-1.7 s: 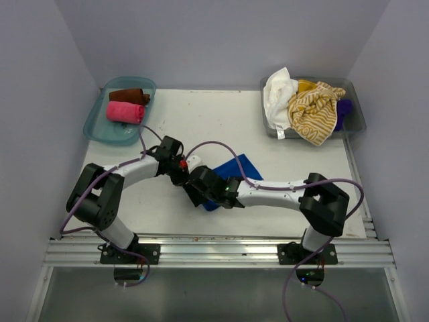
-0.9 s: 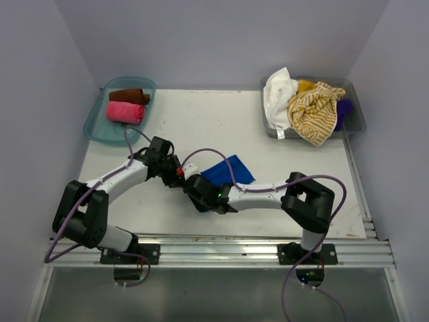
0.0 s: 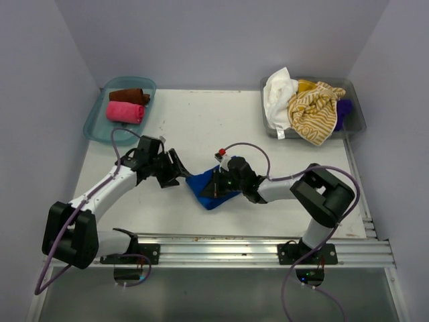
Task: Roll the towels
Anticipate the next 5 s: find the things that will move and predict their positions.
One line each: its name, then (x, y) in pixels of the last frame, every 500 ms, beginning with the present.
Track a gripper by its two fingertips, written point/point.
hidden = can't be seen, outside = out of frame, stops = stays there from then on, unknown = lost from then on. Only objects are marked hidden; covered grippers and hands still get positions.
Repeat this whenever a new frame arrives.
blue towel: (217, 184) (220, 182) (221, 182) (221, 182) (223, 181) (224, 181) (224, 181) (224, 181) (225, 180) stops
robot's left gripper: (180, 183)/(190, 176) (194, 181)/(204, 176) (198, 179)/(207, 176) (203, 178)/(212, 174) (207, 178)/(215, 174) stops
robot's right gripper: (200, 194)/(200, 194) (202, 191)/(202, 191) (205, 190)/(205, 190) (209, 191)/(209, 191) (213, 189)/(216, 192) (215, 180)/(217, 179) (218, 193)/(219, 193) (217, 190)/(219, 189) (203, 201)/(213, 192) (207, 199)/(215, 191) (202, 199)/(211, 190)

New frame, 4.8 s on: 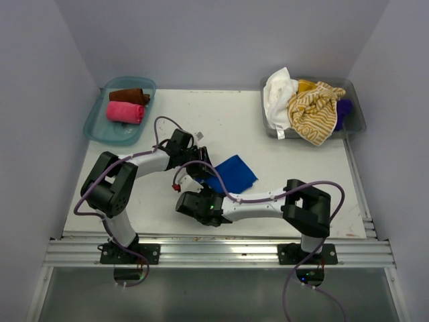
blue towel: (227, 178) (227, 178) (225, 178) (218, 179) (212, 181) (213, 182) (218, 182) (221, 181) stops
robot's left gripper: (209, 178)/(217, 175) (209, 178)/(217, 175) (208, 178)/(216, 175) (198, 171)/(211, 164) (194, 169)/(208, 160) (187, 158)/(199, 149) (185, 175)/(198, 165) (197, 183)/(208, 175) (201, 184)/(210, 176) stops
robot's right gripper: (205, 201)/(213, 193) (205, 200)/(214, 190) (214, 192)/(214, 192) (206, 190)/(207, 189) (202, 193)/(203, 192) (204, 194)/(204, 193) (213, 190)/(213, 190) (214, 189)/(214, 190) (214, 187)/(220, 189) (207, 189)/(220, 183) (207, 196)/(219, 186)

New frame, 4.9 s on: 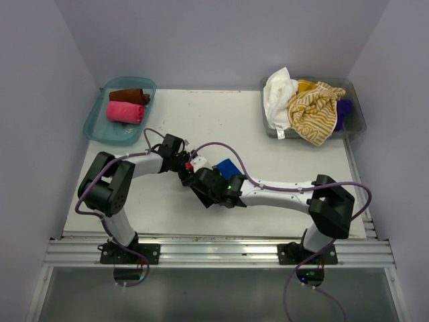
blue towel: (221, 180) (222, 179) (221, 177) (221, 177) (216, 183) (215, 183) (215, 182) (216, 181) (216, 176) (217, 173) (211, 176)
robot's left gripper: (201, 184)/(210, 176) (200, 184)/(210, 177) (190, 180)/(202, 171) (184, 176)/(198, 168) (195, 182)/(207, 174) (201, 180)/(206, 176) (201, 180)/(206, 176) (201, 180)/(206, 176) (197, 181)/(208, 173) (196, 178)/(210, 168) (200, 179)/(211, 171)
robot's right gripper: (206, 196)/(218, 187) (212, 194)/(220, 187) (215, 186)/(216, 186) (215, 184)/(216, 184) (211, 189)/(212, 189) (212, 183)/(225, 183) (196, 197)/(210, 185) (207, 196)/(216, 186) (215, 186)/(216, 185) (216, 180)/(217, 179) (210, 183)/(210, 184)

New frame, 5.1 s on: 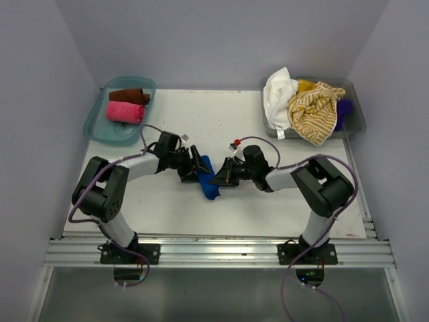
blue towel: (208, 177) (210, 178) (210, 177) (210, 175) (208, 175) (205, 176) (203, 177) (202, 177) (196, 169) (134, 118) (114, 112)
robot's left gripper: (201, 179)/(211, 172) (204, 179)/(210, 173) (203, 179)/(210, 173) (203, 179)/(210, 173) (199, 182)/(211, 172) (195, 178)/(209, 169) (194, 177)/(207, 169) (197, 179)/(209, 173) (197, 175)/(203, 171) (136, 111)/(140, 103) (115, 120)/(117, 112)
robot's right gripper: (209, 184)/(210, 184) (205, 185)/(217, 182) (199, 192)/(210, 182) (209, 188)/(213, 185) (213, 185)/(214, 185) (208, 185)/(208, 185) (205, 186)/(206, 186) (205, 186)/(205, 186) (205, 183)/(221, 179) (228, 166)/(246, 165) (225, 173)/(244, 171)

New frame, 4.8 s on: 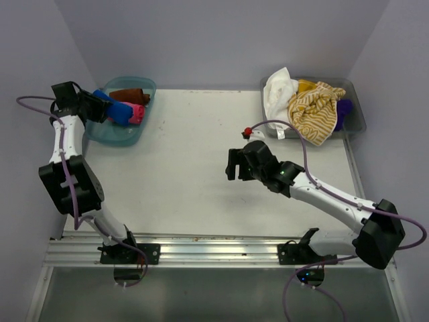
blue towel: (113, 108) (115, 119) (117, 129) (118, 130) (117, 131) stops
yellow and white striped towel: (314, 111) (314, 111) (314, 111) (314, 111) (314, 111) (314, 111) (314, 111) (314, 111) (315, 108) (324, 101) (285, 124)
robot's left gripper: (111, 111)/(113, 103) (113, 122)/(115, 114) (117, 134)/(120, 123) (116, 137)/(120, 120) (107, 136)/(114, 117) (99, 125)/(109, 106) (166, 109)/(188, 103) (197, 156)/(219, 157) (198, 158)/(220, 160) (195, 160)/(217, 160) (163, 142)/(185, 137)
robot's right gripper: (227, 171)/(246, 169) (224, 175)/(242, 172) (224, 175)/(242, 172) (224, 175)/(242, 172) (221, 168)/(240, 165) (227, 164)/(246, 162) (285, 127)/(304, 136) (317, 99)/(332, 111) (321, 100)/(321, 100) (357, 34)/(357, 34) (277, 89)/(278, 89)

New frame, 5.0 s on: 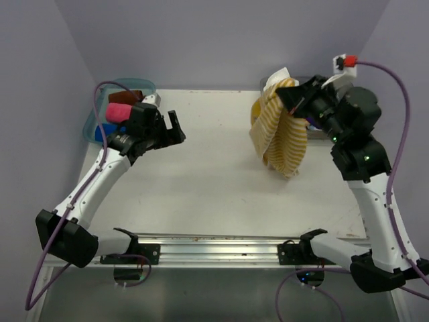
yellow and white striped towel: (280, 127) (233, 162) (222, 170) (222, 169) (215, 145) (221, 143) (236, 163) (245, 176) (245, 176) (247, 176) (242, 141)
robot's left gripper: (163, 142)/(185, 137) (157, 138)/(179, 133) (178, 164)/(200, 164) (191, 167)/(192, 167) (168, 115)/(168, 115) (158, 88)/(158, 88) (196, 156)/(215, 156) (168, 162)/(185, 159) (175, 172)/(191, 169) (184, 174)/(184, 174) (180, 121)/(180, 121)
robot's right gripper: (277, 89)/(277, 90) (232, 169)/(247, 167) (252, 180)/(272, 182) (257, 179)/(258, 179) (265, 132)/(265, 132) (285, 116)/(285, 116) (272, 135)/(286, 136) (256, 186)/(273, 185) (232, 202)/(248, 197) (244, 193)/(244, 193) (281, 135)/(281, 135)

